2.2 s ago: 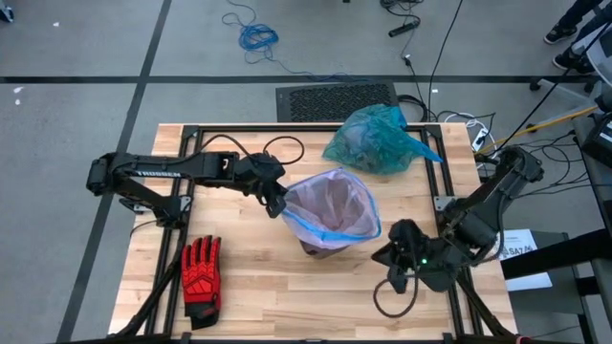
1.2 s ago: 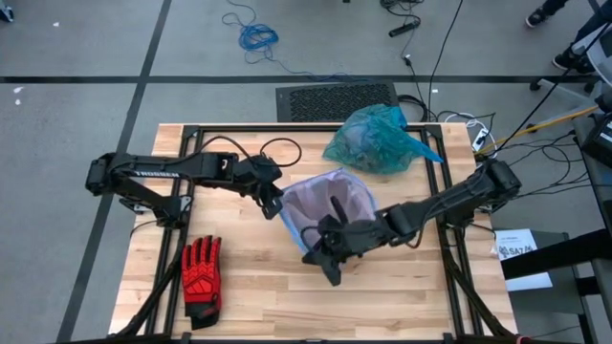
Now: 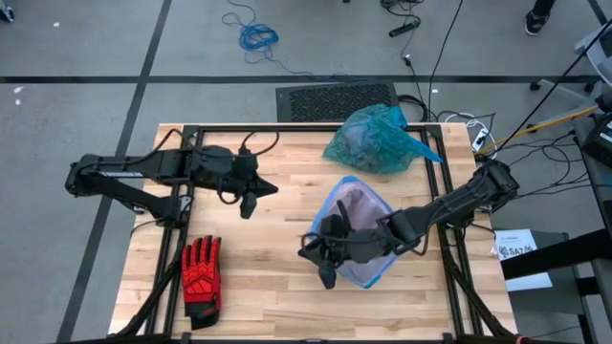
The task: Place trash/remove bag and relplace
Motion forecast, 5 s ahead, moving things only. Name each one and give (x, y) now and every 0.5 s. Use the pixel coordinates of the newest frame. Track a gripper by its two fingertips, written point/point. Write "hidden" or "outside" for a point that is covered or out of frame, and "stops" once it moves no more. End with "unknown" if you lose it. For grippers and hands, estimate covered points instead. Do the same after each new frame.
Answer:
robot's left gripper: (276, 190)/(276, 190) (288, 203)/(288, 203) (310, 230)/(310, 230) (310, 232)/(310, 232) (305, 226)/(305, 226) (300, 211)/(300, 211) (310, 221)/(310, 221) (308, 227)/(308, 227) (302, 207)/(302, 207) (307, 230)/(307, 230) (302, 225)/(302, 225)
robot's right gripper: (299, 252)/(299, 252) (334, 233)/(334, 233) (327, 237)/(327, 237) (325, 233)/(325, 233) (322, 237)/(322, 237) (320, 237)/(320, 237) (319, 238)/(319, 238) (317, 238)/(317, 238) stops

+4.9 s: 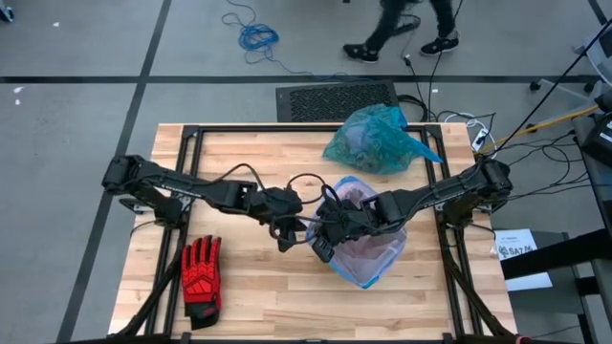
lavender trash bag with blue trim: (358, 231) (358, 231) (356, 228) (355, 224) (350, 218) (342, 208) (336, 201) (336, 201) (336, 201) (338, 202) (341, 204)
small dark trash bin: (356, 235) (356, 235) (354, 232) (353, 229) (348, 223) (340, 213) (335, 206) (335, 206) (335, 206) (337, 207) (340, 208)
robot's left gripper: (306, 229)/(306, 229) (302, 220)/(302, 220) (308, 236)/(308, 236) (312, 232)/(312, 232) (299, 204)/(299, 204) (272, 171)/(272, 171) (265, 165)/(265, 165) (282, 176)/(282, 176) (291, 181)/(291, 181) (302, 193)/(302, 193) (304, 196)/(304, 196)
robot's right gripper: (315, 234)/(315, 234) (315, 233)/(315, 233) (314, 231)/(314, 231) (315, 228)/(315, 228) (310, 215)/(310, 215) (302, 194)/(302, 194) (307, 192)/(307, 192) (336, 216)/(336, 216) (333, 224)/(333, 224) (332, 221)/(332, 221) (335, 226)/(335, 226)

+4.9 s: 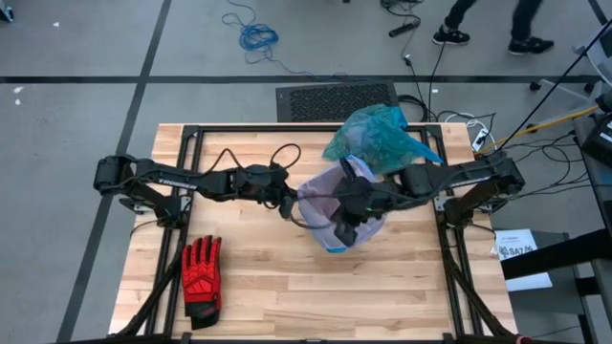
lavender trash bag with blue trim: (340, 204) (342, 204) (342, 203) (340, 204) (340, 204) (339, 204) (338, 204) (338, 204) (337, 205) (332, 210) (314, 221)
small dark trash bin: (339, 208) (341, 208) (341, 208) (339, 208) (339, 208) (338, 209) (337, 209) (337, 209) (336, 210) (331, 215) (314, 225)
robot's left gripper: (304, 196)/(304, 196) (304, 193)/(304, 193) (303, 194)/(303, 194) (302, 194)/(302, 194) (302, 195)/(302, 195) (302, 195)/(302, 195) (291, 185)/(291, 185) (283, 177)/(283, 177) (275, 176)/(275, 176) (266, 172)/(266, 172) (263, 173)/(263, 173)
robot's right gripper: (332, 220)/(332, 220) (344, 243)/(344, 243) (343, 246)/(343, 246) (340, 250)/(340, 250) (368, 239)/(368, 239) (363, 226)/(363, 226) (358, 237)/(358, 237) (356, 187)/(356, 187) (365, 161)/(365, 161) (345, 180)/(345, 180) (340, 179)/(340, 179)

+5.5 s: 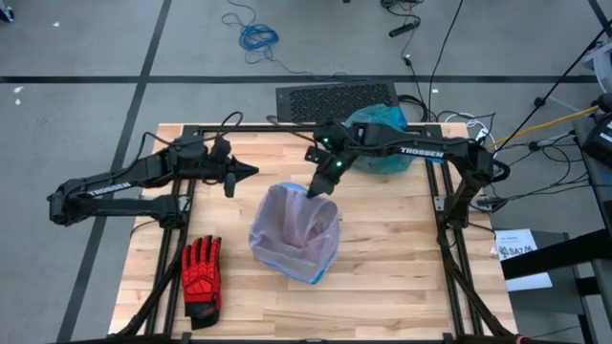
lavender trash bag with blue trim: (295, 232) (295, 233) (296, 234) (301, 235) (297, 244) (294, 249) (291, 251) (290, 253) (290, 250) (291, 247) (291, 261)
small dark trash bin: (295, 236) (295, 236) (296, 238) (301, 239) (297, 247) (294, 252) (292, 254) (291, 256) (291, 253) (292, 250) (292, 263)
robot's left gripper: (257, 170)/(257, 170) (257, 172)/(257, 172) (251, 208)/(251, 208) (278, 192)/(278, 192) (267, 159)/(267, 159) (250, 172)/(250, 172) (248, 188)/(248, 188) (229, 252)/(229, 252) (248, 231)/(248, 231) (257, 201)/(257, 201) (240, 251)/(240, 251)
robot's right gripper: (308, 198)/(308, 198) (301, 184)/(301, 184) (333, 183)/(333, 183) (340, 206)/(340, 206) (326, 221)/(326, 221) (317, 219)/(317, 219) (311, 227)/(311, 227) (333, 205)/(333, 205) (335, 203)/(335, 203) (329, 211)/(329, 211) (315, 212)/(315, 212)

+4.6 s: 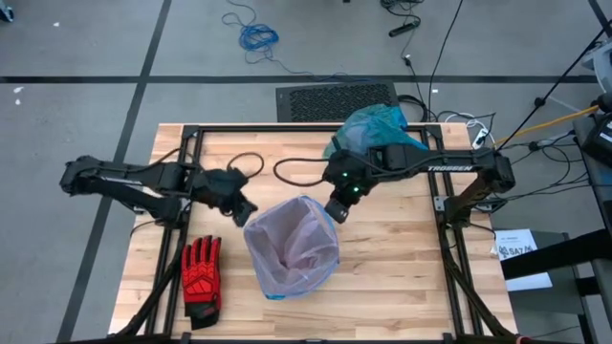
lavender trash bag with blue trim: (292, 247) (291, 262) (293, 261) (296, 260) (297, 260) (297, 260) (297, 255) (297, 242) (309, 216) (311, 211) (310, 211)
small dark trash bin: (293, 249) (292, 264) (294, 263) (296, 262) (297, 262) (297, 262) (298, 257) (298, 245) (309, 221) (311, 216) (310, 216)
robot's left gripper: (256, 206)/(256, 206) (237, 255)/(237, 255) (244, 258)/(244, 258) (252, 246)/(252, 246) (270, 221)/(270, 221) (265, 186)/(265, 186) (254, 183)/(254, 183) (253, 184)/(253, 184) stops
robot's right gripper: (328, 209)/(328, 209) (315, 213)/(315, 213) (308, 224)/(308, 224) (304, 233)/(304, 233) (334, 199)/(334, 199) (305, 208)/(305, 208) (283, 219)/(283, 219) (295, 199)/(295, 199) (313, 184)/(313, 184) (363, 164)/(363, 164) (344, 203)/(344, 203)

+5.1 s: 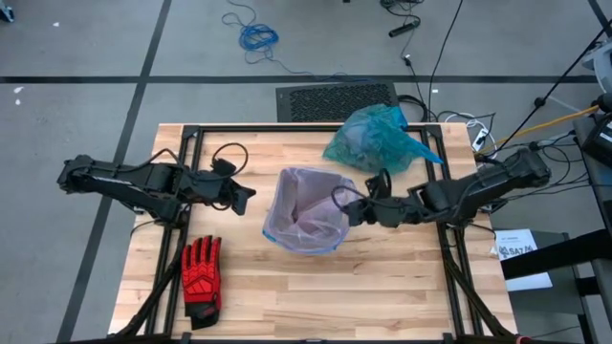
robot's left gripper: (255, 191)/(255, 191) (263, 208)/(263, 208) (264, 215)/(264, 215) (265, 219)/(265, 219) (272, 225)/(272, 225) (258, 225)/(258, 225) (256, 222)/(256, 222) (267, 230)/(267, 230) (270, 233)/(270, 233) (269, 233)/(269, 233) (265, 228)/(265, 228)
robot's right gripper: (342, 208)/(342, 208) (344, 216)/(344, 216) (343, 220)/(343, 220) (345, 224)/(345, 224) (340, 234)/(340, 234) (344, 246)/(344, 246) (342, 245)/(342, 245) (340, 236)/(340, 236) (338, 244)/(338, 244) (340, 232)/(340, 232) (314, 205)/(314, 205)

